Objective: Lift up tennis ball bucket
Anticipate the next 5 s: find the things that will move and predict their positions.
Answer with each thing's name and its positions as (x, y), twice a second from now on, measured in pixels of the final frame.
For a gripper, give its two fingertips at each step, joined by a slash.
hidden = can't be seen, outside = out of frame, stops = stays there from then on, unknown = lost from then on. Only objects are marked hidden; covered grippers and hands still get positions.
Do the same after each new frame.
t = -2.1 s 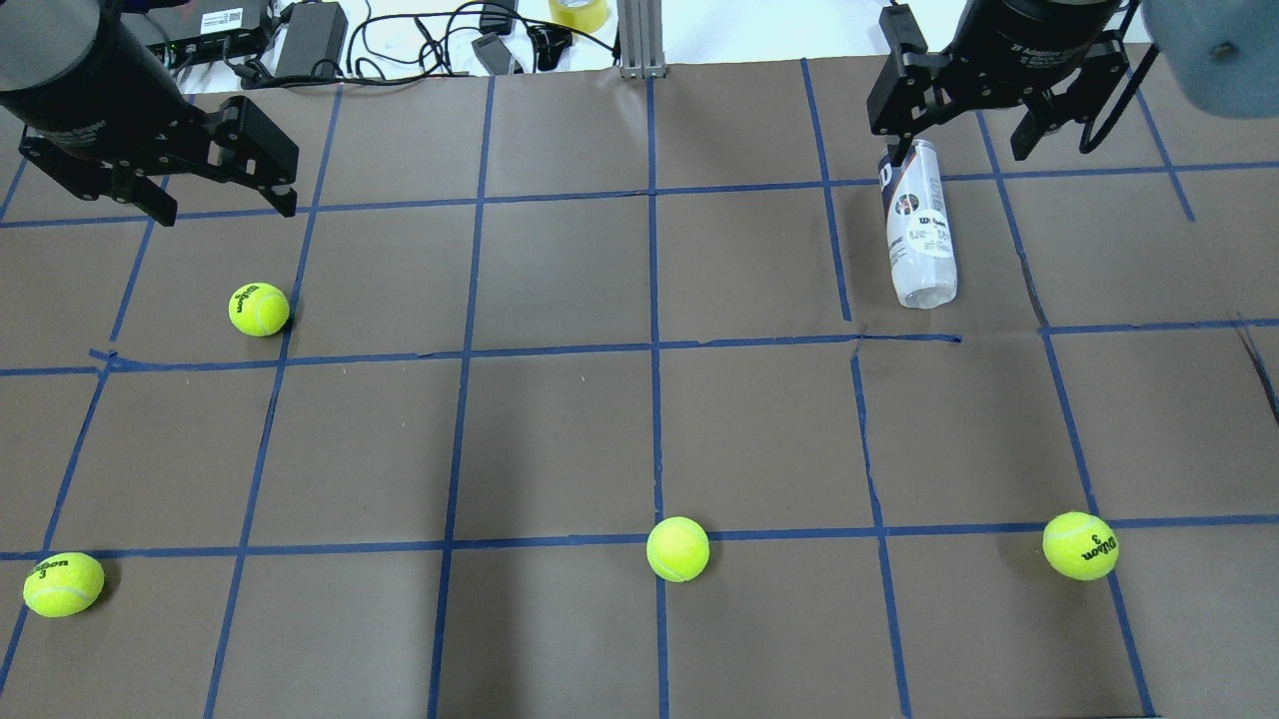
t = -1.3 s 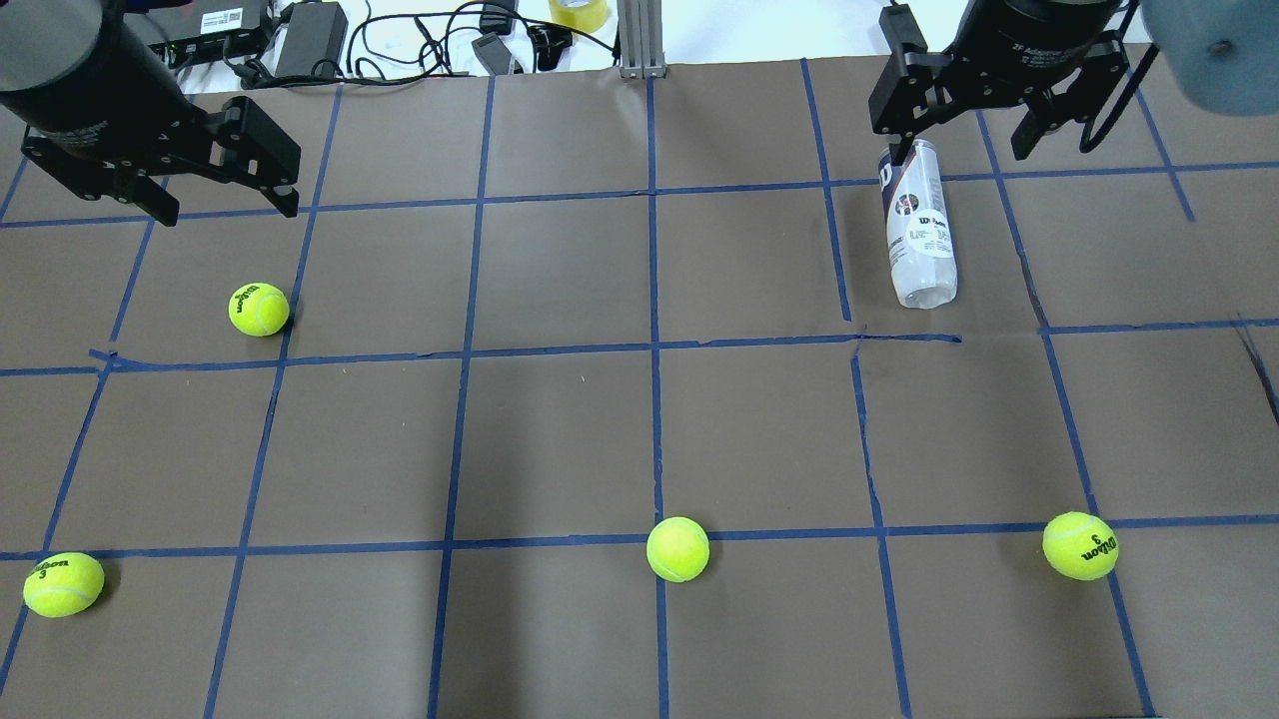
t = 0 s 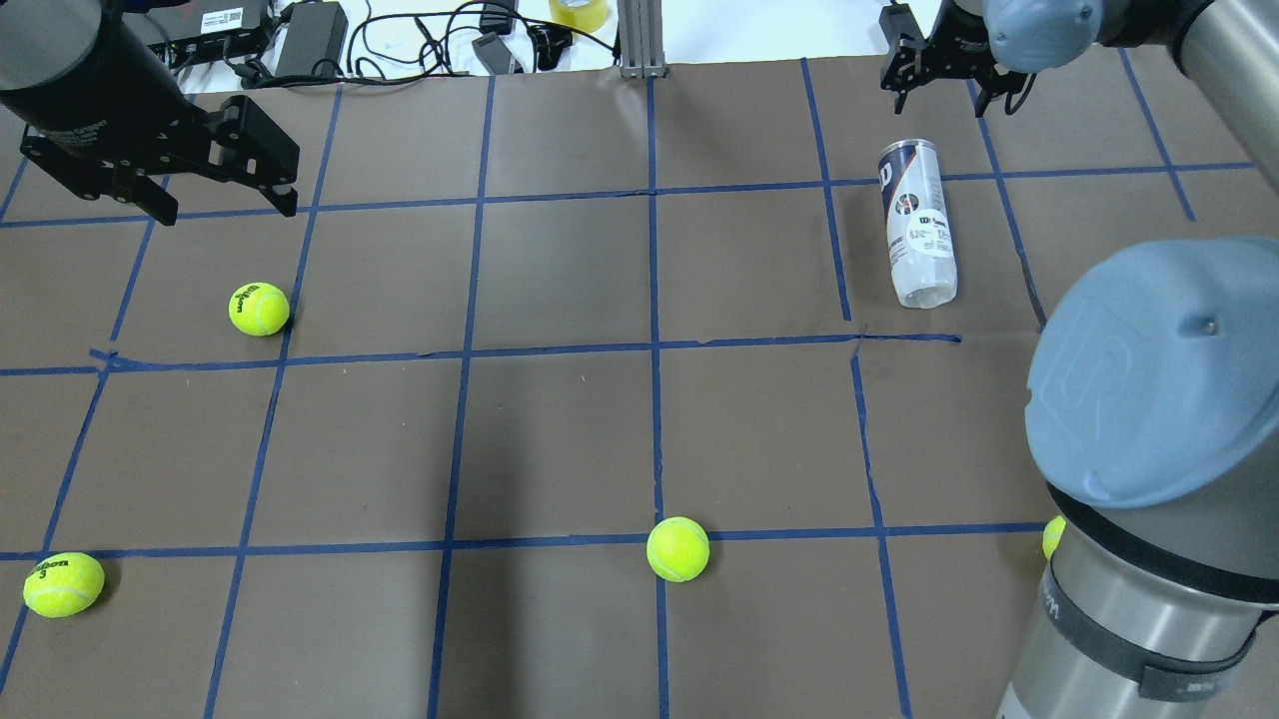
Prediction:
white and navy tennis ball can: (917, 224) (917, 224) (917, 221) (917, 217) (884, 220) (834, 228) (779, 236) (700, 252) (647, 274) (620, 294) (605, 308)
robot's right gripper: (902, 109)/(976, 112) (881, 156)/(948, 158) (876, 182)/(939, 184) (880, 180)/(931, 180) (816, 178)/(865, 171) (746, 212)/(787, 189) (698, 238)/(721, 199) (620, 273)/(629, 227) (584, 311)/(585, 264) (557, 331)/(557, 284) (542, 341)/(544, 294)

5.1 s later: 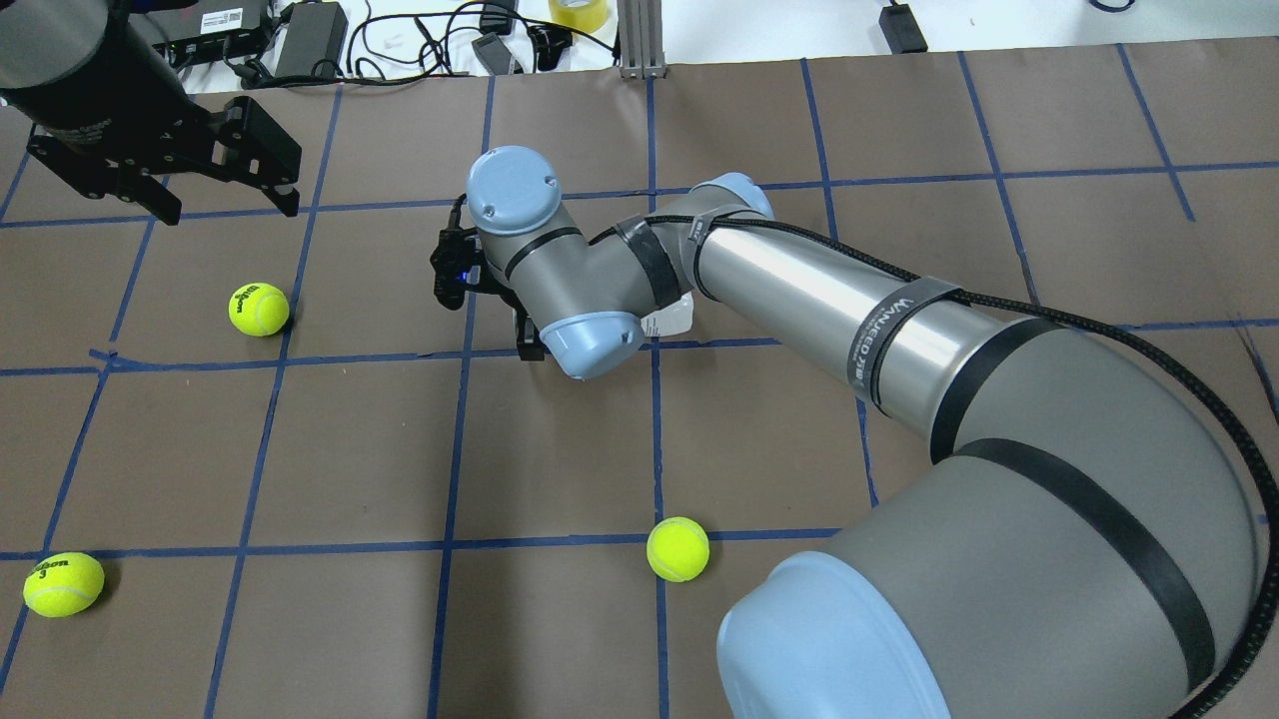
white and navy tennis ball can: (602, 312) (596, 310) (596, 310) (596, 310) (596, 310) (596, 310) (596, 310) (603, 290) (611, 267) (578, 246) (542, 224)
robot's left gripper: (182, 216)/(291, 207) (232, 216)/(330, 197) (308, 250)/(388, 224) (416, 261)/(471, 225) (463, 290)/(506, 260) (501, 320)/(536, 284) (515, 315)/(545, 278) (535, 297)/(543, 288) (570, 235)/(570, 235) (568, 184)/(568, 184) (537, 172)/(537, 172)
robot's right gripper: (538, 343)/(541, 291) (535, 320)/(540, 253) (597, 249)/(616, 181) (690, 199)/(736, 135) (863, 204)/(934, 154) (943, 176)/(1049, 146) (902, 181)/(1018, 167) (888, 168)/(999, 155) (891, 170)/(1001, 155) stops

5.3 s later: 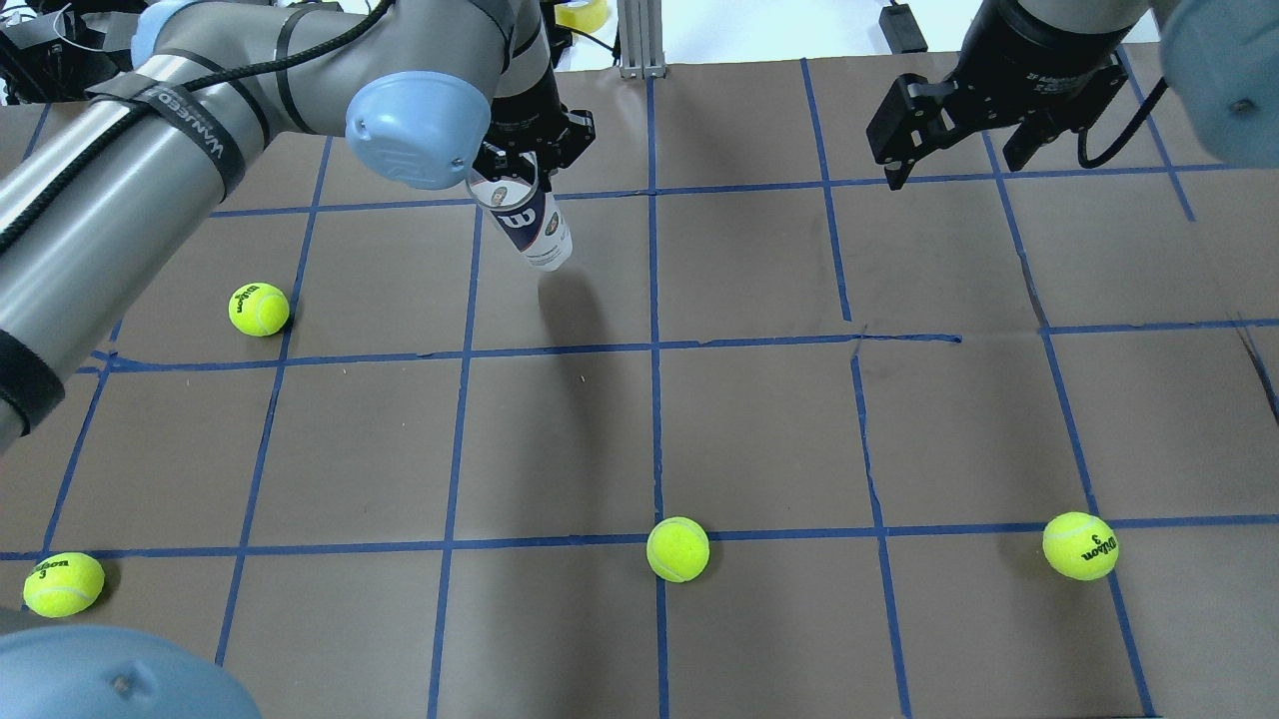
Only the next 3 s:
robot's left gripper: (539, 183)/(539, 183) (545, 193)/(545, 193) (522, 199)/(570, 195) (496, 156)/(580, 151) (450, 183)/(551, 177) (373, 251)/(478, 259) (244, 217)/(354, 231)

